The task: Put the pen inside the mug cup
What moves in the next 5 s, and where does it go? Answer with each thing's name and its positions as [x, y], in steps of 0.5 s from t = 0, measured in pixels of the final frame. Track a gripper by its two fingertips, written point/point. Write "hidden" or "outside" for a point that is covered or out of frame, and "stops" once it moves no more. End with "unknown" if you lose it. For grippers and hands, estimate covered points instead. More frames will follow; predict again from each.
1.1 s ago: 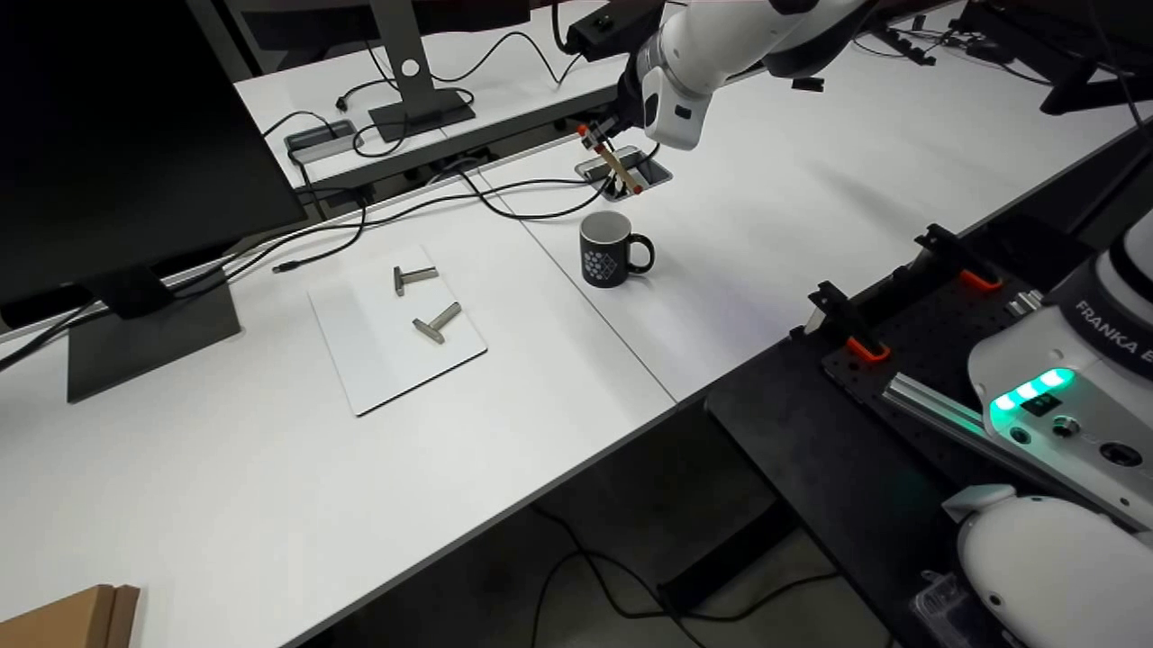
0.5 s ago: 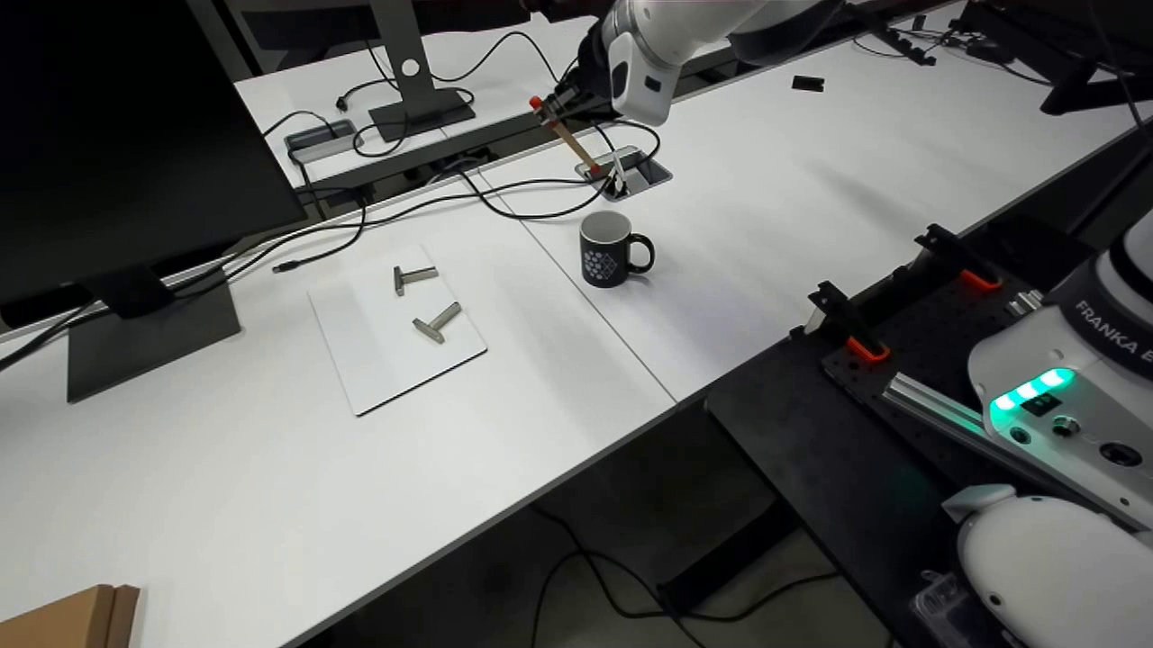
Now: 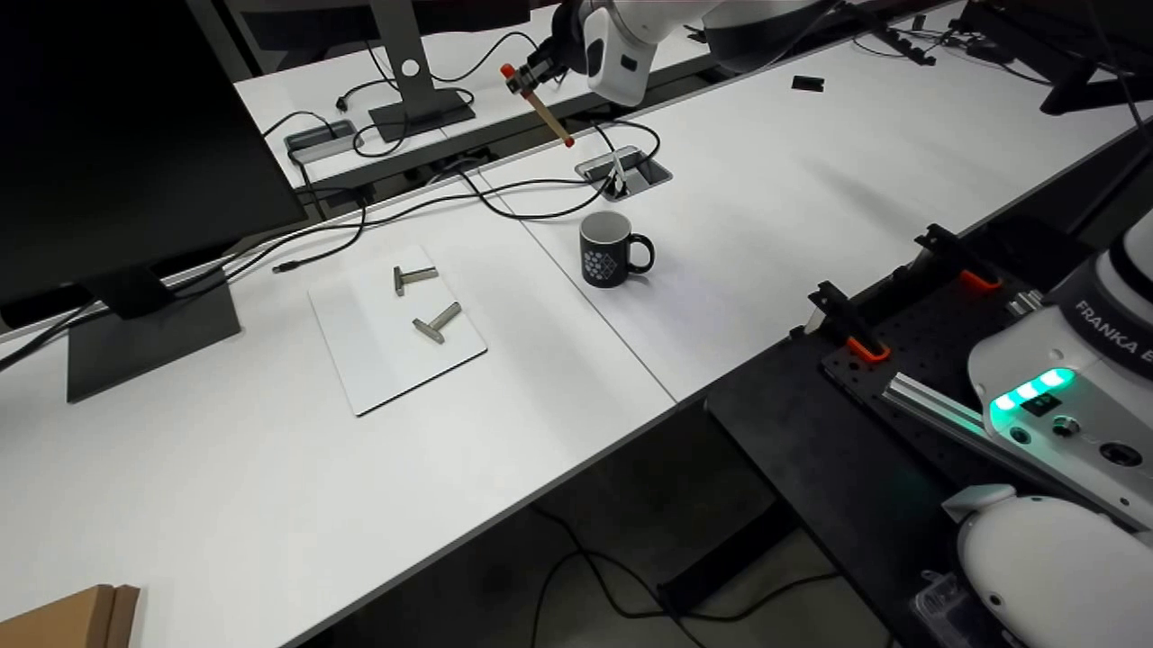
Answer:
orange-capped pen: [539, 106] [548, 113] [571, 154] [589, 187] [600, 206] [607, 223] stops
gripper: [511, 88]/[520, 81] [516, 81]/[526, 73] [545, 140]/[554, 133] [570, 176]/[578, 169] [569, 178]/[578, 172] [559, 179]/[580, 164] [552, 180]/[588, 154] [559, 187]/[595, 157] [563, 162]/[601, 129] [575, 148]/[613, 114] [603, 137]/[641, 101]

